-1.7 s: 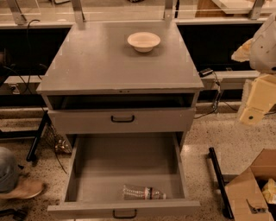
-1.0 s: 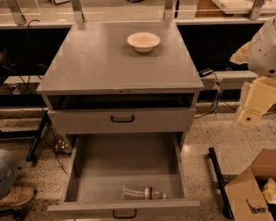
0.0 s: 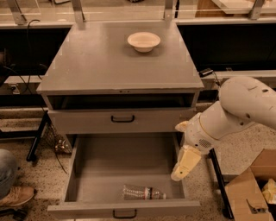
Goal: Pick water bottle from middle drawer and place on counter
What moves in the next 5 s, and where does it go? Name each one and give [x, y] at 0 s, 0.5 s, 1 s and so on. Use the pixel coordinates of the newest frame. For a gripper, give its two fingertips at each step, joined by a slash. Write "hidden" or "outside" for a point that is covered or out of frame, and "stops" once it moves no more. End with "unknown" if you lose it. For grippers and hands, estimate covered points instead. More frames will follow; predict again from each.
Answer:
robot gripper with yellow fingers: [174, 179]/[176, 128] [172, 183]/[173, 132] [167, 188]/[169, 141] [158, 190]/[162, 148] [145, 191]/[151, 155] [144, 191]/[149, 155] [143, 191]/[149, 155] [142, 191]/[148, 157] [143, 194]/[148, 160] [143, 198]/[147, 165] [143, 198]/[146, 177]

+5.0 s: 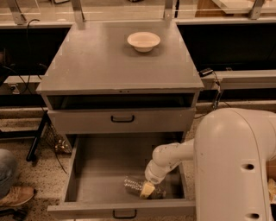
clear plastic water bottle: [144, 189] [146, 185] [153, 180] [162, 175] [171, 170] [169, 159] [164, 133] [162, 115] [162, 95] [160, 68] [153, 54]
robot gripper with yellow fingers: [143, 198]/[146, 177] [143, 193]/[146, 178] [150, 189]/[152, 174] [160, 184]/[161, 167] [169, 180]/[170, 161] [168, 169]/[168, 150] [165, 144]/[164, 124] [163, 128]/[161, 106] [163, 106]/[160, 86] [160, 78]/[156, 58] [151, 65]/[150, 46]

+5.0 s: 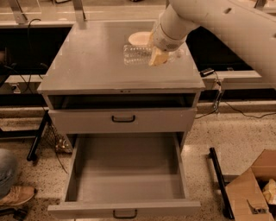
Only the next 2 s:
clear plastic water bottle: [153, 54] [146, 57] [141, 60] [139, 63] [137, 63]
robot gripper with yellow fingers: [151, 65]/[150, 46] [145, 66]/[143, 49] [141, 69]/[140, 53] [138, 72]/[137, 55] [137, 73]/[136, 56]

